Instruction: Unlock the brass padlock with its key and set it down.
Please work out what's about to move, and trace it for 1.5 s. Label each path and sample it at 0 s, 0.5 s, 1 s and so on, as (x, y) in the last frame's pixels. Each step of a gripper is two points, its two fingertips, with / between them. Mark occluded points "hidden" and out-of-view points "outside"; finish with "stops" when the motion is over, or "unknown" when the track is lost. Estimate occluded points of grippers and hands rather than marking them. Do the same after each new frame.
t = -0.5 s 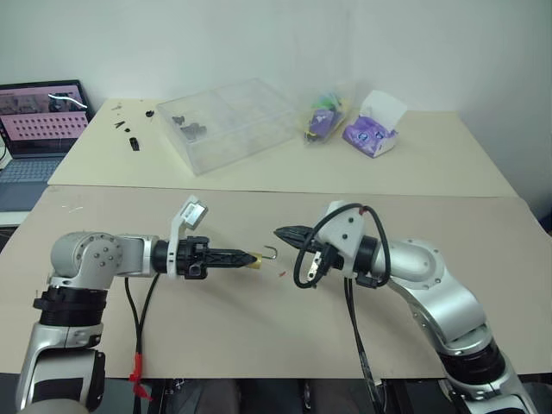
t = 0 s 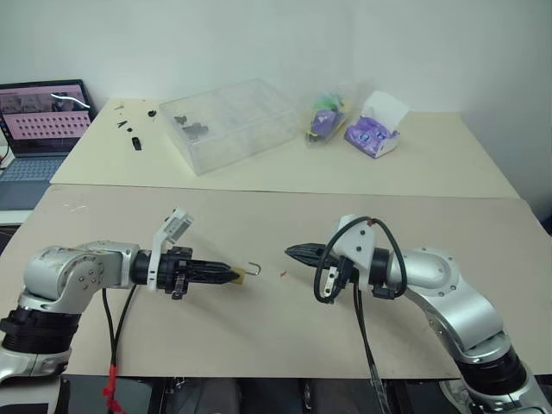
brass padlock: (242, 273) (236, 291) stops
left gripper: (237, 273)/(240, 277) (230, 289)/(233, 295) (227, 281)/(232, 294) (224, 263)/(233, 288)
right gripper: (286, 249)/(285, 252) (270, 277)/(269, 279) stops

